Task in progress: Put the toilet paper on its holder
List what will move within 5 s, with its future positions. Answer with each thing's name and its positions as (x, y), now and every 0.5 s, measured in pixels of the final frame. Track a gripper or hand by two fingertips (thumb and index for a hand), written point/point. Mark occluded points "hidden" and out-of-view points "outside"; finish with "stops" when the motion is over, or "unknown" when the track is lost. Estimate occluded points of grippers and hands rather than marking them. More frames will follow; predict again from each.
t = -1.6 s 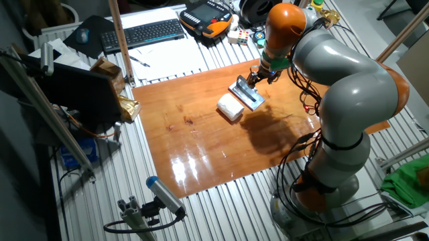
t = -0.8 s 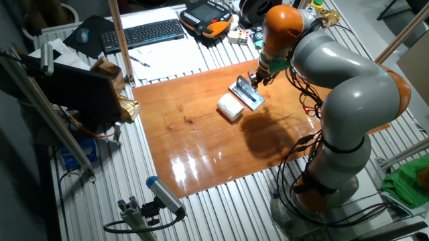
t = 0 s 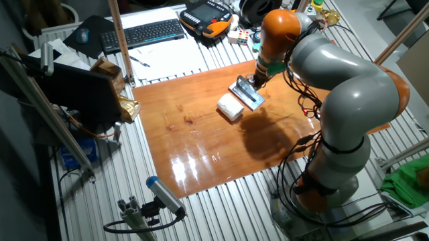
robot gripper: (256, 90)/(259, 85) (251, 93)/(255, 87) (247, 96)/(250, 88) (243, 98)/(246, 89) (240, 100)/(243, 91) (236, 102)/(239, 93) (231, 104)/(235, 95) (227, 106)/(231, 96) stops

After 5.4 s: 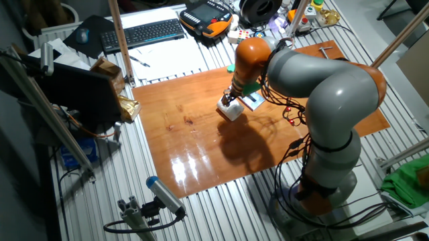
white toilet paper roll: (231, 107) (231, 107) (231, 107) (231, 107) (231, 107) (231, 107) (231, 107) (232, 106) (237, 103) (245, 99) (251, 101)
robot gripper: (225, 106)/(231, 97) (223, 108)/(231, 99) (223, 109)/(231, 100) (222, 110)/(231, 101) (222, 111)/(231, 102) (222, 111)/(230, 103) (223, 110)/(229, 104) (225, 108)/(231, 102) (230, 103)/(236, 98) (239, 98)/(245, 93) (245, 100)/(251, 94)

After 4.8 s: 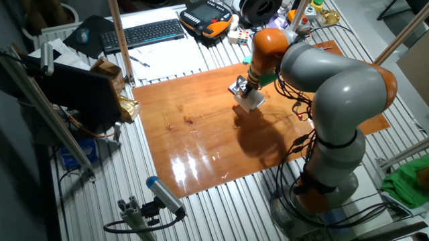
white toilet paper roll: (249, 100) (254, 102) (259, 105) (261, 106) (263, 107) (262, 106) (262, 105) (262, 104) (260, 102) (258, 100) (256, 99)
robot gripper: (243, 98)/(249, 93) (249, 102)/(254, 96) (253, 104)/(259, 99) (256, 106)/(262, 100) (258, 106)/(263, 101) (258, 105)/(263, 100) (257, 104)/(263, 99) (257, 103)/(262, 98) (256, 101)/(261, 96) (254, 99)/(259, 93) (252, 97)/(257, 92)

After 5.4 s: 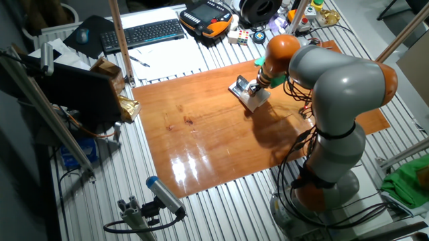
white toilet paper roll: (255, 98) (252, 96) (250, 95) (248, 94) (247, 93) stops
robot gripper: (250, 96)/(255, 91) (247, 94)/(253, 89) (245, 93)/(250, 88) (243, 92)/(248, 87) (242, 91)/(247, 86) (241, 90)/(246, 85) (240, 90)/(245, 84) (239, 90)/(245, 84) (238, 89)/(248, 83) (238, 87)/(251, 81) (239, 86)/(255, 80)

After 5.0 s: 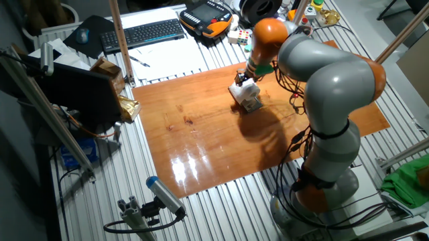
robot gripper: (239, 86)/(255, 80) (238, 87)/(249, 83) (239, 90)/(244, 84) (243, 91)/(246, 83) stops
human hand: outside outside (164, 3)/(160, 8) (157, 10)/(154, 17) (157, 16)/(154, 22) (157, 22)/(155, 27) (162, 23)/(161, 28) (171, 22)/(170, 28) (170, 20)/(169, 26) (156, 17)/(154, 23) (154, 15)/(153, 22)

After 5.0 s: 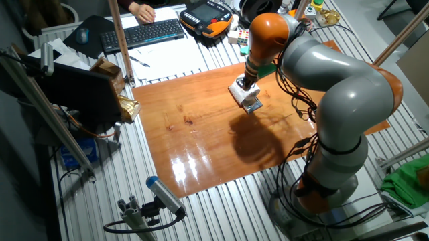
human hand: (154, 15)/(153, 22) (125, 21)/(121, 29) (97, 27)/(90, 36) stops

